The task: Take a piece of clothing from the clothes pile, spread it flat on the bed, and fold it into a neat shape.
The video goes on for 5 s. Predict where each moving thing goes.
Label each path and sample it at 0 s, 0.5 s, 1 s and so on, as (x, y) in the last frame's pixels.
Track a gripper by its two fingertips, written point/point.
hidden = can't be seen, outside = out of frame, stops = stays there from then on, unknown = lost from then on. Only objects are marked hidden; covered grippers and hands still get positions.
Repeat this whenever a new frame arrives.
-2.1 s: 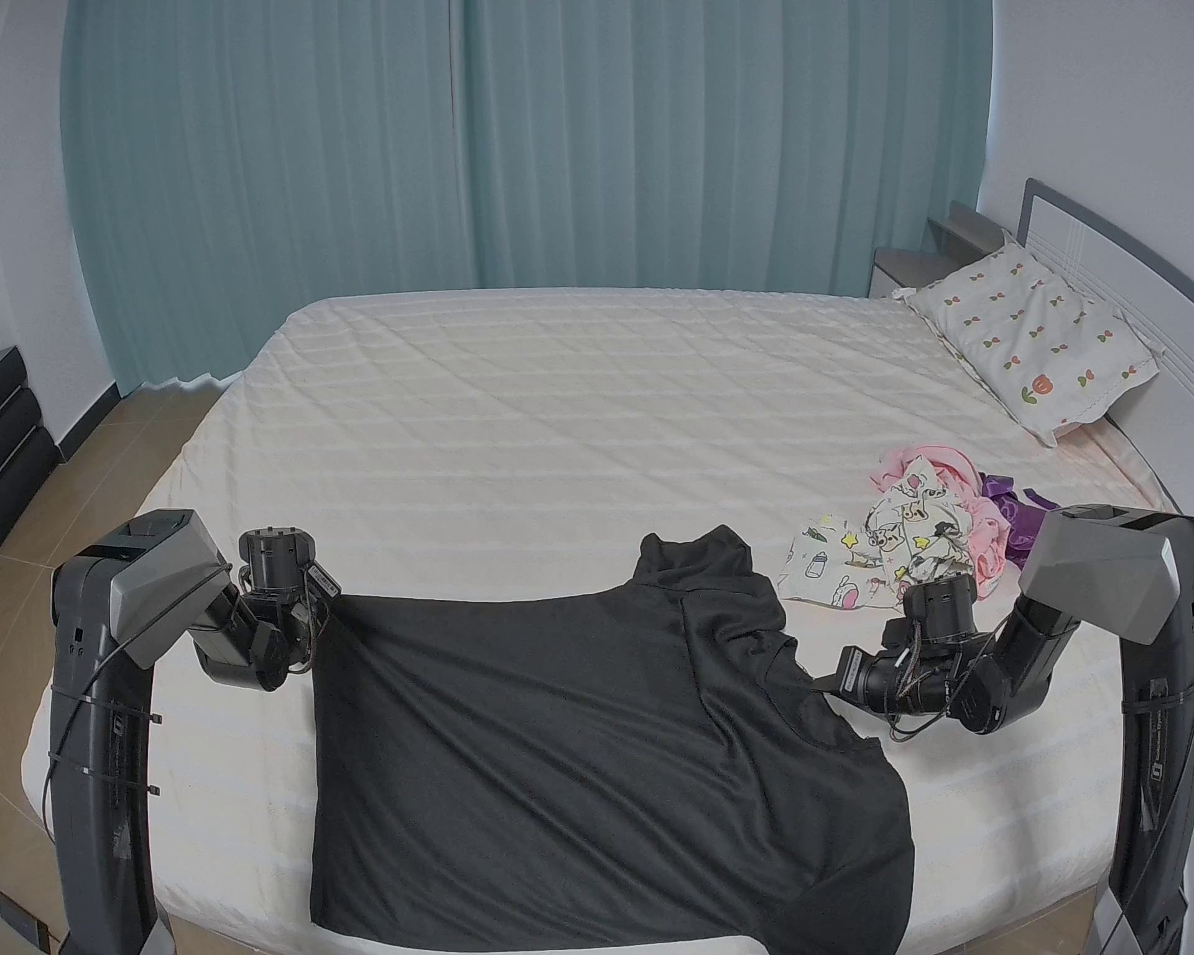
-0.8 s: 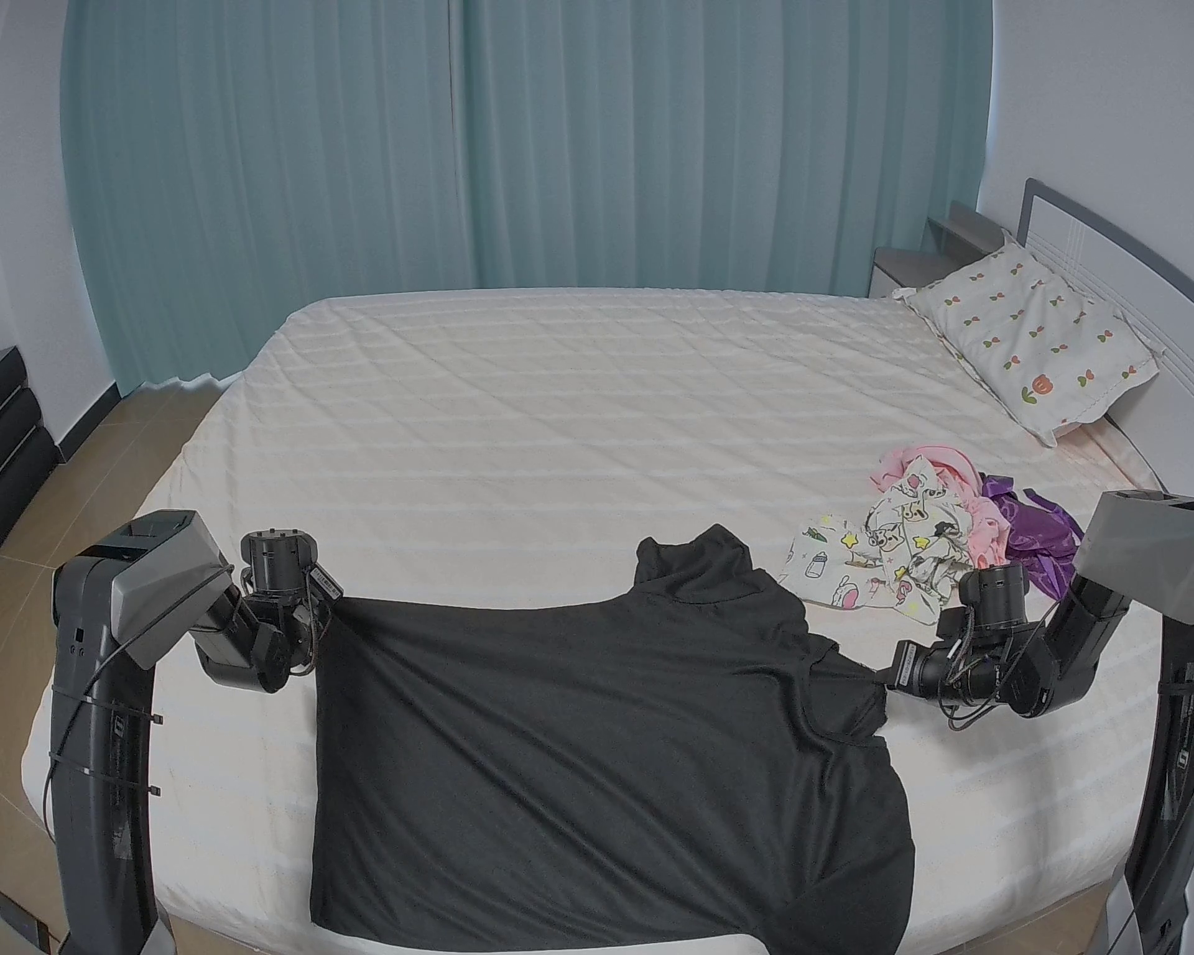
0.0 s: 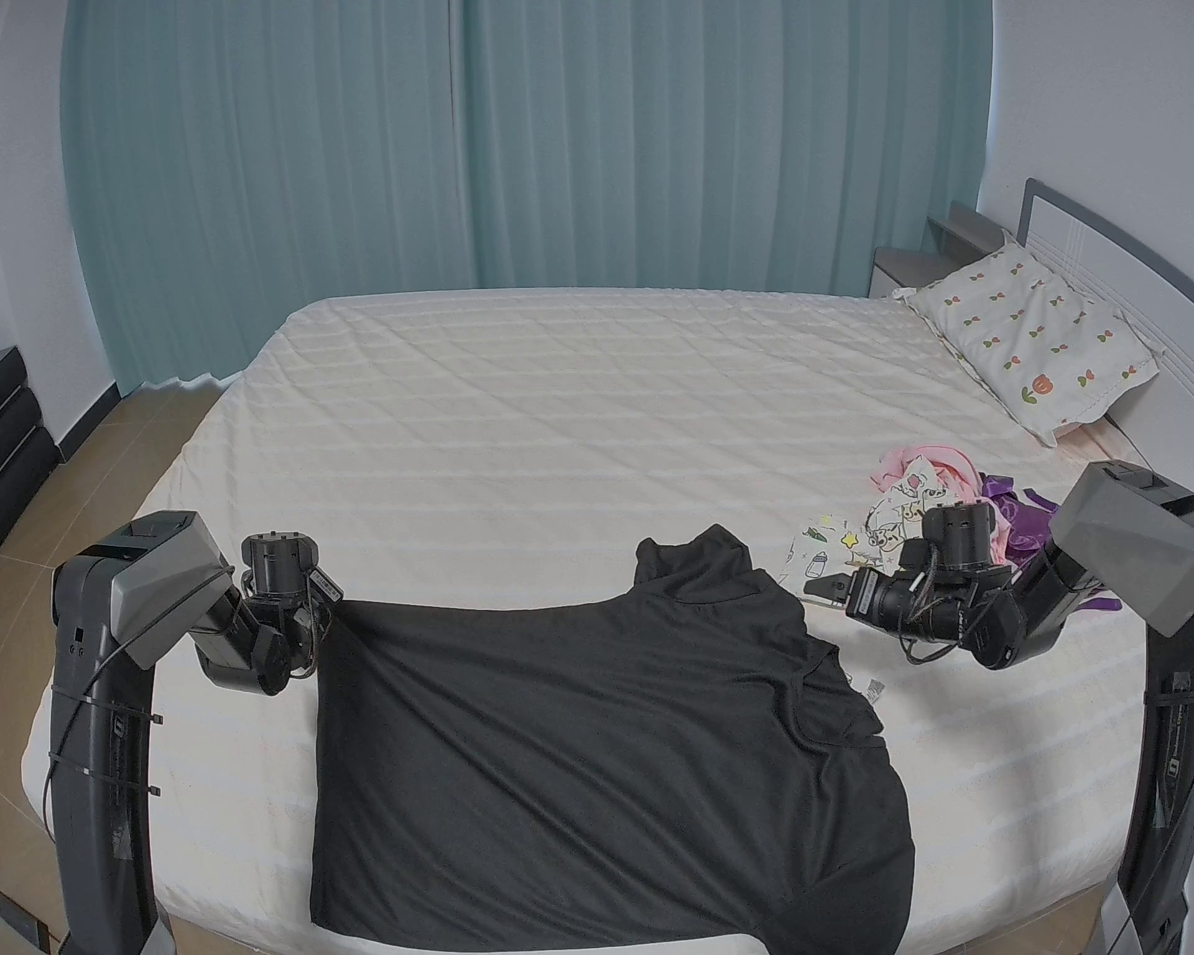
black T-shirt: (618, 765) (618, 765) (618, 765) (618, 759) (613, 744) (610, 743) (610, 742) (609, 721) (611, 690) (614, 657) (614, 657)
robot's left gripper: (305, 597)/(308, 594) (308, 605)/(311, 601) (308, 606)/(311, 603) (307, 595)/(310, 592) (305, 559)/(308, 556) (304, 573)/(327, 545) (288, 594)/(331, 541) (284, 651)/(334, 597) (303, 785)/(364, 739) (314, 797)/(378, 756) (347, 778)/(353, 775)
robot's right gripper: (809, 586)/(865, 611) (750, 571)/(809, 595) (740, 575)/(795, 596) (787, 552)/(790, 554) (805, 511)/(807, 514) (799, 518)/(815, 530) (794, 535)/(846, 573) (835, 622)/(892, 660) (869, 689)/(920, 734) (863, 714)/(913, 759) (857, 734)/(912, 770)

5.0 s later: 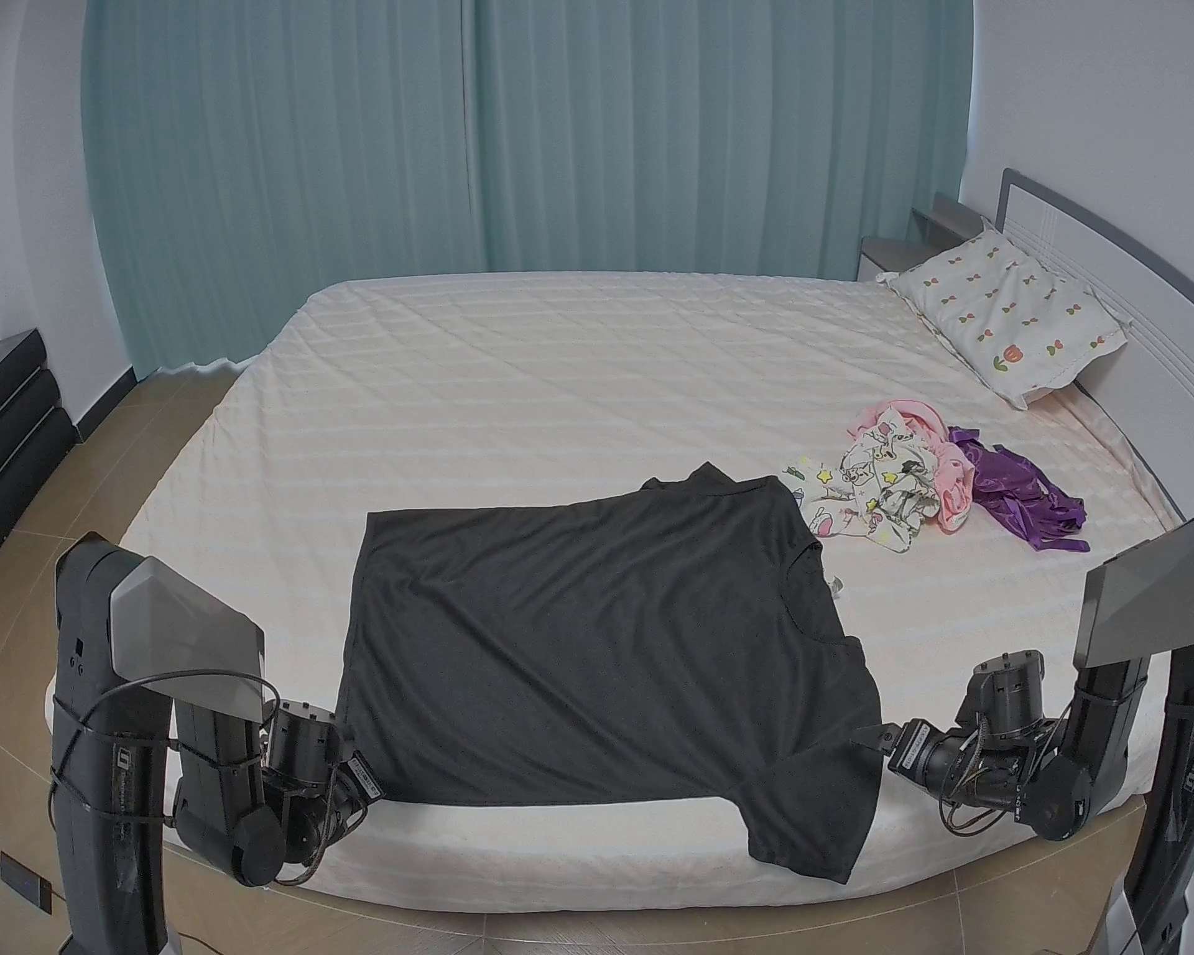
robot's left gripper: (347, 778)/(353, 775) (327, 780)/(331, 777) (323, 789)/(327, 786) (325, 784)/(329, 782) (327, 786)/(331, 783) (328, 787)/(332, 784) (328, 787)/(332, 784) (329, 785)/(333, 783) (330, 782)/(334, 780) (323, 788)/(327, 785) (317, 794)/(321, 792)
robot's right gripper: (857, 734)/(912, 770) (856, 749)/(912, 783) (845, 734)/(901, 768) (855, 728)/(860, 731) (841, 677)/(859, 682) (838, 692)/(896, 717) (820, 779)/(883, 797) (797, 782)/(860, 798) (858, 812)/(861, 813) (894, 844)/(898, 844) (895, 880)/(899, 880)

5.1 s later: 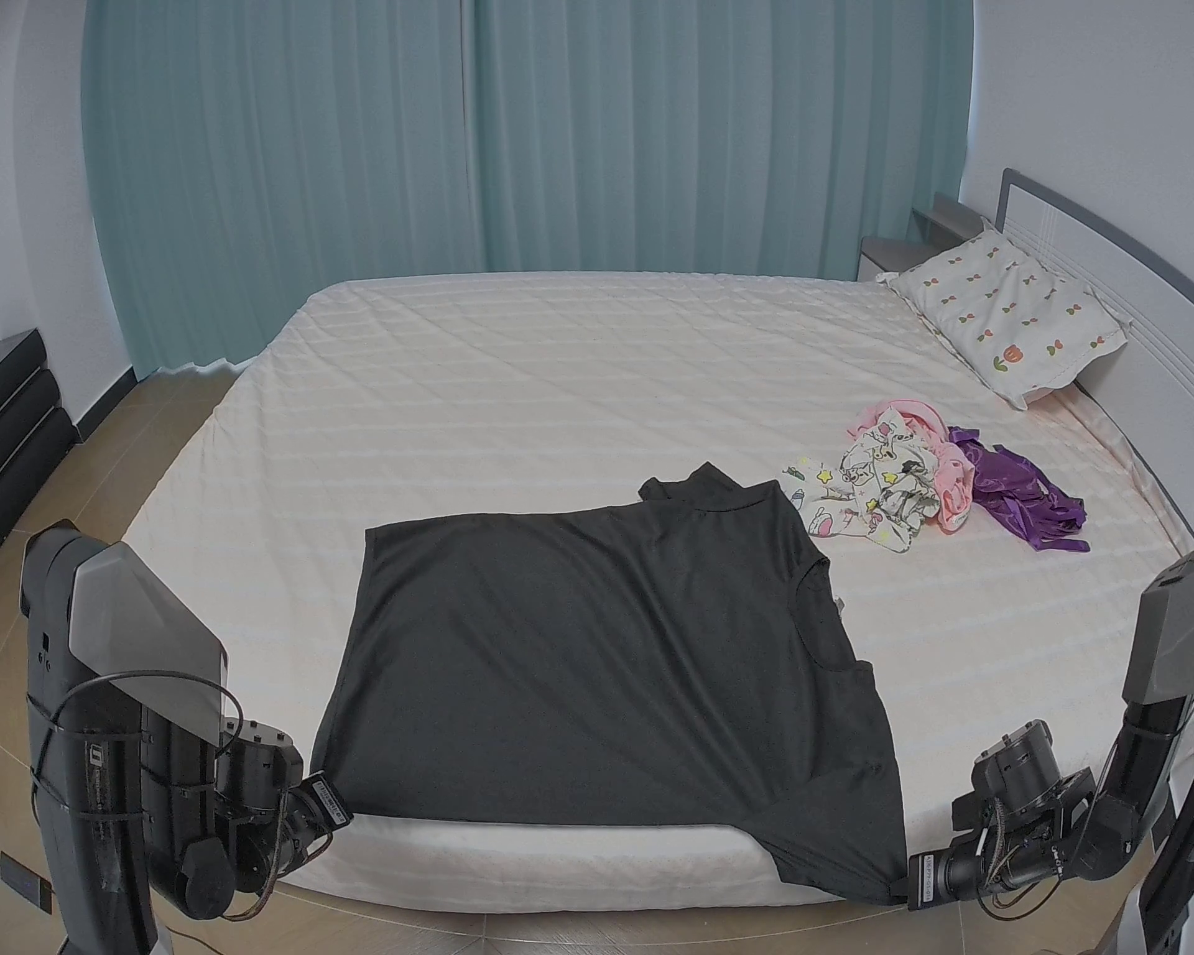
black T-shirt: (612, 675) (610, 696) (608, 716) (606, 720) (602, 699) (601, 681) (601, 670) (601, 664) stops
robot's left gripper: (316, 795)/(321, 793) (310, 831)/(315, 830) (301, 872)/(306, 871) (307, 867)/(312, 866) (303, 795)/(308, 793) (299, 771)/(303, 769) (292, 748)/(296, 746) (302, 714)/(306, 712) (316, 698)/(320, 696) (330, 682)/(334, 679) (300, 695)/(362, 658)
robot's right gripper: (895, 888)/(899, 887) (899, 903)/(903, 901) (905, 917)/(909, 915) (909, 911)/(913, 909) (904, 824)/(909, 823) (908, 743)/(913, 743) (906, 693)/(911, 694) (901, 667)/(906, 668) (881, 639)/(885, 640) (866, 628)/(870, 629) (863, 626)/(867, 628)

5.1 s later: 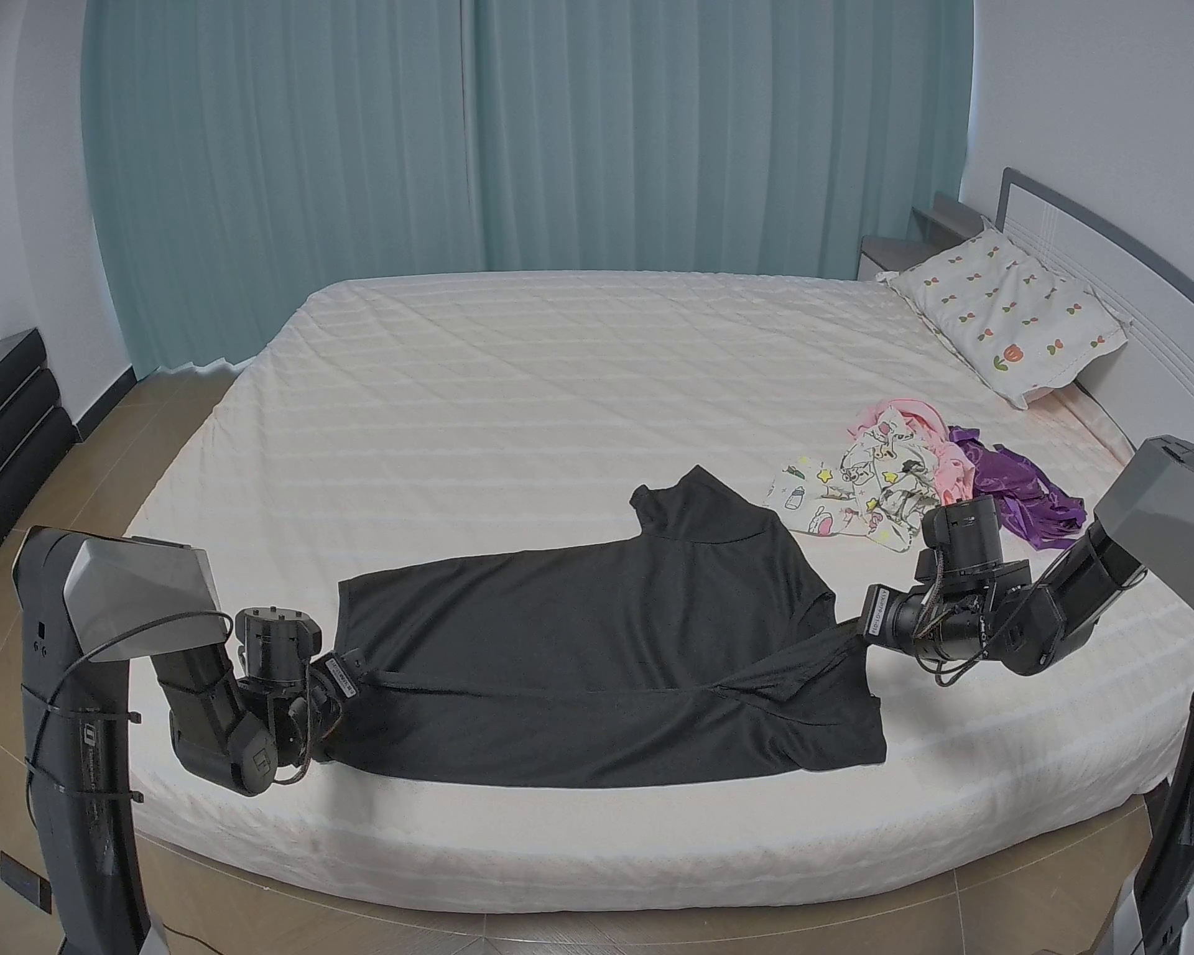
robot's left gripper: (294, 694)/(357, 656) (261, 715)/(320, 670) (262, 729)/(318, 681) (264, 738)/(321, 690) (271, 720)/(327, 671) (308, 681)/(366, 634) (322, 701)/(380, 657) (322, 706)/(380, 662) stops
robot's right gripper: (862, 623)/(866, 625) (862, 642)/(866, 643) (877, 671)/(881, 673) (866, 717)/(918, 727) (836, 691)/(907, 707) (817, 670)/(880, 696) (814, 684)/(873, 711) (834, 702)/(840, 705) (852, 681)/(855, 683) (861, 655)/(864, 657) (850, 652)/(854, 655)

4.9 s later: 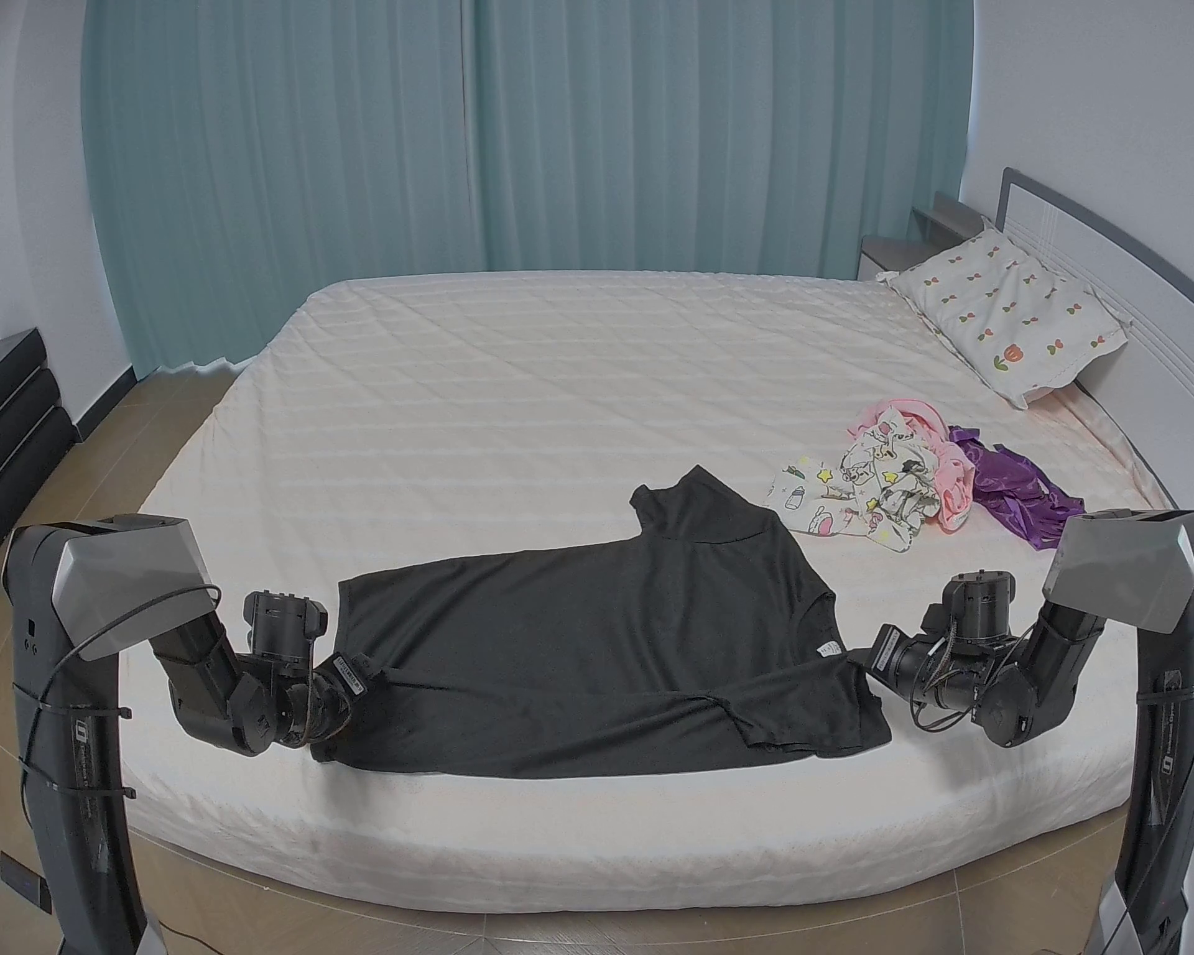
robot's left gripper: (317, 714)/(374, 670) (314, 701)/(368, 652) (325, 680)/(380, 635) (344, 672)/(348, 669) (335, 684)/(338, 681) (333, 684)/(337, 681) (332, 684)/(335, 681) (321, 678)/(324, 675) (316, 673)/(320, 670) (304, 685)/(337, 655) (287, 668)/(336, 615)
robot's right gripper: (852, 653)/(855, 655) (831, 636)/(877, 671) (834, 638)/(881, 673) (833, 640)/(880, 674) (832, 636)/(878, 669) (808, 653)/(857, 675) (829, 653)/(832, 654) (846, 636)/(848, 637) (843, 621)/(845, 622) (822, 616)/(850, 632) (839, 592)/(876, 630)

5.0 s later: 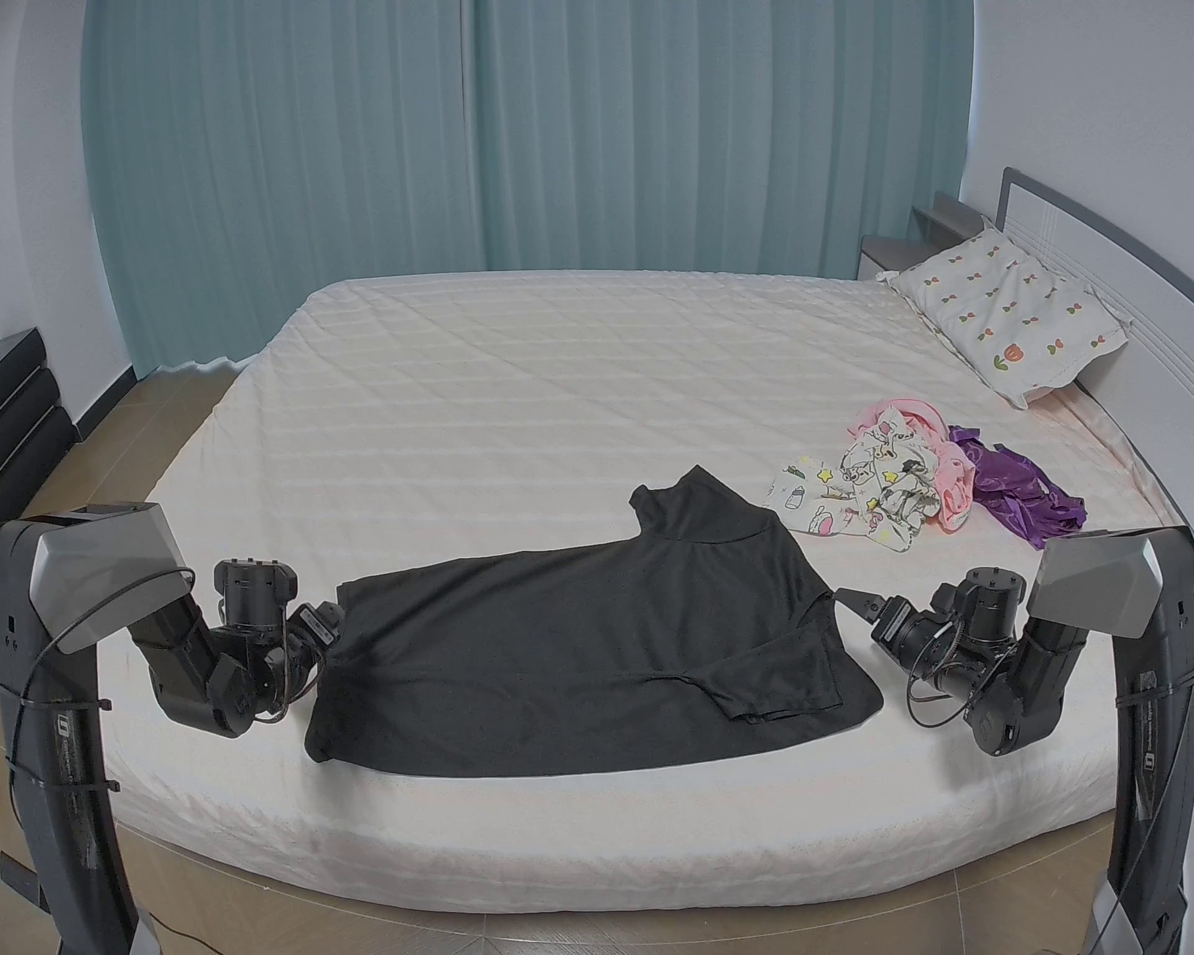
black T-shirt: (593, 647) (593, 679) (593, 717) (593, 729) (593, 727) (591, 724) stops
robot's left gripper: (287, 668)/(336, 615) (283, 654)/(329, 597) (284, 653)/(330, 597) (307, 671)/(358, 622) (324, 643)/(327, 641) (310, 615)/(313, 612) (309, 621)/(312, 619) (310, 623)/(313, 620) (309, 625)/(312, 622) (308, 629)/(311, 626) (302, 616)/(305, 614)
robot's right gripper: (839, 592)/(876, 630) (852, 586)/(885, 631) (849, 590)/(882, 635) (843, 595)/(877, 639) (840, 596)/(874, 639) (839, 595)/(874, 638) (805, 588)/(851, 617) (758, 560)/(814, 578) (748, 565)/(803, 580) (787, 578)/(790, 579) (813, 559)/(816, 560)

